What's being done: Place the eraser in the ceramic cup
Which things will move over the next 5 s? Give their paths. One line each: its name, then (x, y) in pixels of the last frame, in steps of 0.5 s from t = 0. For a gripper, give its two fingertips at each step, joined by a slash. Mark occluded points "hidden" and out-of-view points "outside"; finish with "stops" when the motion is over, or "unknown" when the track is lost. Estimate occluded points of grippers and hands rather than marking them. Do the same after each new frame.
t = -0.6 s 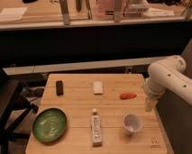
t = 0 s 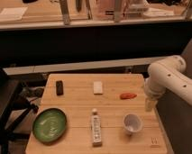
robot's right gripper: (148, 111)/(143, 89) (149, 111)/(143, 89) (149, 111)/(143, 89) (145, 108)/(140, 87) (139, 102)/(132, 82) (132, 97)/(123, 77) (125, 92)/(114, 73) (119, 89)/(107, 72) (114, 86)/(100, 70) (108, 83)/(92, 69) (102, 81)/(85, 68)

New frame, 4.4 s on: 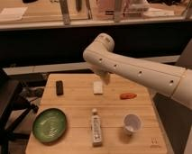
robot's right gripper: (108, 84)/(93, 69) (104, 81)/(87, 68) (100, 79)/(82, 67) (95, 79)/(77, 67) (91, 78)/(73, 68) (89, 78)/(71, 69) (88, 78)/(69, 70) (87, 78)/(68, 71) (86, 79)/(67, 72) (86, 79)/(67, 73) (85, 79)/(67, 73)

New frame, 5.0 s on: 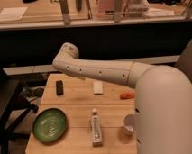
robot's right gripper: (85, 79)/(67, 73) (85, 80)/(66, 74) (84, 80)/(65, 74) (84, 79)/(65, 74) (83, 80)/(64, 75) (83, 79)/(64, 75) (83, 80)/(64, 75) (82, 79)/(63, 74) (81, 79)/(64, 74) (80, 78)/(65, 74) (77, 77)/(66, 74)

